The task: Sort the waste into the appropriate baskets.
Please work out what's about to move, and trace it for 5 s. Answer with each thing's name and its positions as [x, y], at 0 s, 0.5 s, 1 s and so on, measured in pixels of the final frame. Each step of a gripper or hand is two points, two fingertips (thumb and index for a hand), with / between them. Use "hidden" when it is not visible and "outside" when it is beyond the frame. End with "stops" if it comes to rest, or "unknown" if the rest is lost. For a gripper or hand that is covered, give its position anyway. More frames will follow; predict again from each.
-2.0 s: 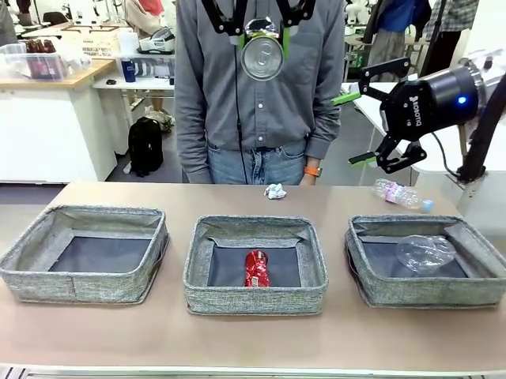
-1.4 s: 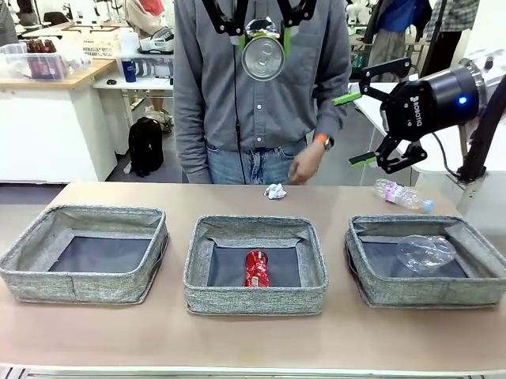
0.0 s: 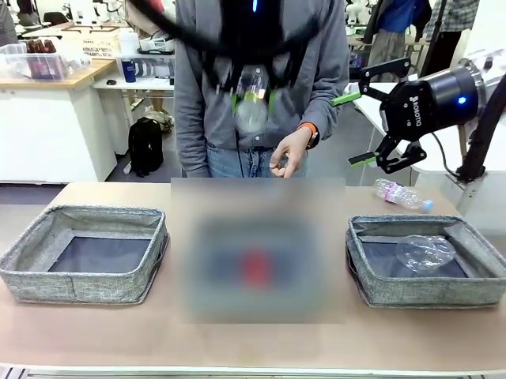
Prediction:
black soda can: [252, 101] [247, 198] [249, 218] [250, 238] [243, 251] [233, 264] [229, 268] stops
hand on the right: [272, 166]/[284, 192] [273, 166]/[283, 192] [273, 165]/[283, 191] [273, 164]/[283, 190] [277, 160]/[284, 181] [282, 154]/[286, 168] [286, 167]/[289, 178] [287, 187]/[290, 198] [285, 188]/[288, 199] [295, 181]/[301, 192] [312, 169]/[320, 179]
robot's left gripper: [268, 102]/[240, 104] [259, 199]/[236, 203] [258, 240]/[237, 245] [267, 236]/[234, 246] [270, 234]/[231, 245] [273, 230]/[232, 243] [274, 120]/[233, 154] [131, 103]/[115, 163] [96, 119]/[86, 182] [98, 113]/[87, 177] [97, 114]/[86, 177]

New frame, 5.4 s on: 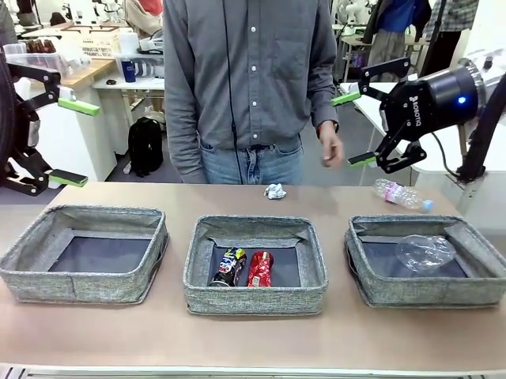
hand on the right: [325, 159]/[335, 168] [342, 159]/[370, 172] [344, 159]/[371, 171] [345, 159]/[372, 172] [345, 159]/[372, 173] [345, 159]/[372, 173] stops
robot's right gripper: [347, 161]/[331, 106] [347, 161]/[331, 106] [351, 168]/[330, 119] [395, 189]/[355, 180] [446, 157]/[407, 170] [447, 159]/[411, 168] [416, 170]/[394, 180] [416, 186]/[396, 195] [414, 192]/[393, 199] [404, 200]/[398, 202] [401, 199]/[399, 200]

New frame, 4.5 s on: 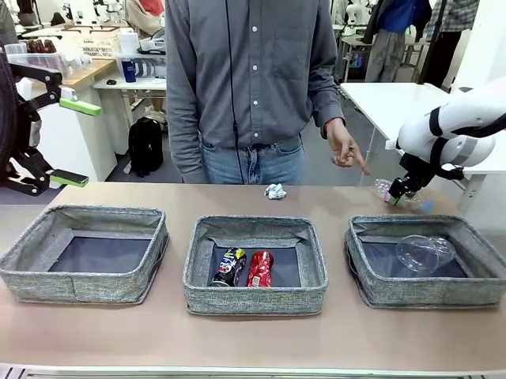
clear plastic bottle with blue cap: [402, 195] [400, 194] [400, 187] [411, 169] [404, 153] [368, 137] [345, 105] [289, 73] [282, 30] [280, 34] [280, 34]
hand on the right: [343, 160]/[368, 174] [343, 160]/[368, 174] [337, 160]/[357, 173] [315, 171]/[324, 181] [291, 187]/[295, 198] [286, 188]/[291, 199] [289, 188]/[293, 200] [296, 189]/[300, 201] [302, 189]/[305, 201] stops
robot's right gripper: [404, 200]/[398, 202] [401, 199]/[399, 200] [402, 197]/[397, 198] [419, 172]/[411, 171] [408, 157]/[398, 157] [400, 160]/[390, 160] [371, 131]/[360, 131] [297, 89]/[283, 88] [286, 46]/[269, 44] [285, 51]/[269, 50] [285, 51]/[269, 50]

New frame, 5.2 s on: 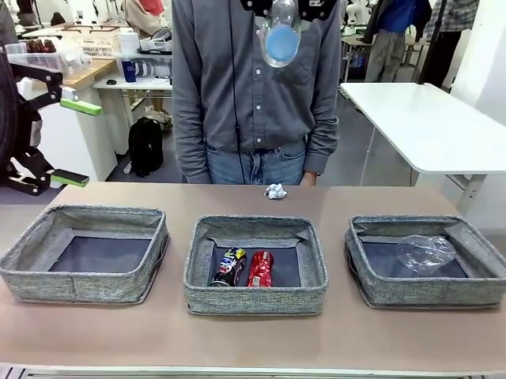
clear plastic bottle with blue cap: [280, 34] [280, 34] [280, 34] [280, 34] [302, 50] [378, 115] [442, 202] [434, 231] [412, 243] [390, 253] [384, 253]
hand on the right: [300, 188]/[304, 200] [292, 174]/[296, 182] [332, 164]/[356, 182] [336, 179]/[366, 199] [336, 180]/[367, 200] [337, 180]/[367, 201] [338, 180]/[368, 201] [337, 182]/[367, 202] [337, 182]/[367, 202] [327, 176]/[348, 191] [303, 168]/[308, 176]
robot's right gripper: [285, 51]/[269, 50] [285, 51]/[269, 50] [285, 51]/[269, 50] [285, 51]/[269, 50] [293, 59]/[277, 58] [398, 127]/[384, 128] [453, 220]/[440, 218] [435, 237]/[423, 235] [449, 235]/[409, 226] [452, 231]/[406, 221] [435, 217]/[389, 200]

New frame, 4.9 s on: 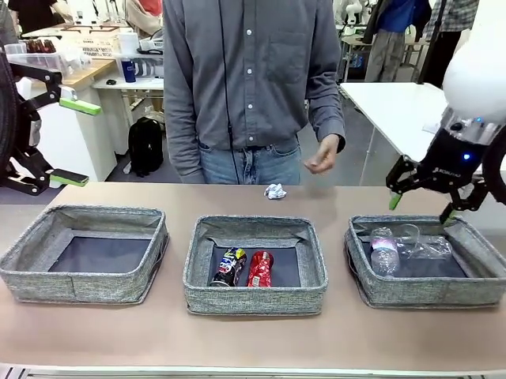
hand on the right: [307, 163]/[311, 171] [290, 184]/[293, 195] [281, 190]/[285, 201] [284, 189]/[287, 200] [289, 191]/[293, 202] [292, 189]/[297, 199] [291, 180]/[298, 192] [274, 153]/[284, 175] [263, 138]/[275, 165] stops
robot's right gripper: [444, 224]/[396, 209] [387, 178]/[356, 140] [366, 169]/[356, 110] [366, 170]/[354, 113] [367, 170]/[354, 113] [367, 170]/[354, 113] [367, 170]/[354, 113] [367, 170]/[354, 113] [367, 170]/[354, 113] [362, 175]/[345, 121] [307, 180]/[272, 154]

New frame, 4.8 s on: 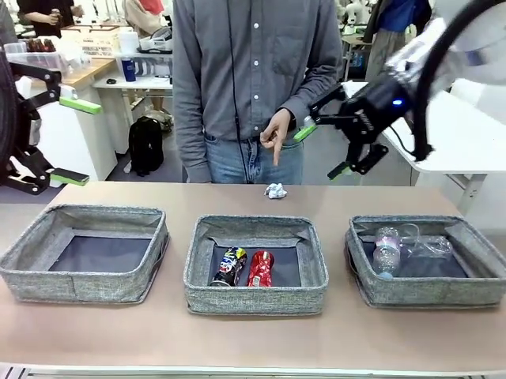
crumpled white paper: [275, 192] [275, 192] [275, 192] [275, 192] [275, 192] [275, 192] [275, 192] [278, 191] [282, 189] [286, 187] [306, 172]
hand on the right: [263, 139]/[276, 166] [262, 140]/[275, 167] [262, 140]/[275, 167] [262, 141]/[275, 168] [262, 142]/[274, 169] [261, 142]/[273, 169] [261, 142]/[273, 169] [261, 142]/[273, 169] [261, 143]/[273, 169] [261, 144]/[273, 170] [273, 161]/[275, 171]
robot's right gripper: [328, 178]/[297, 141] [295, 196]/[259, 183] [287, 174]/[258, 164] [289, 177]/[260, 167] [303, 180]/[274, 175] [294, 190]/[267, 184] [279, 191]/[271, 189] [278, 189]/[277, 189] [280, 189]/[279, 188] [284, 184]/[283, 184] [320, 167]/[319, 167]

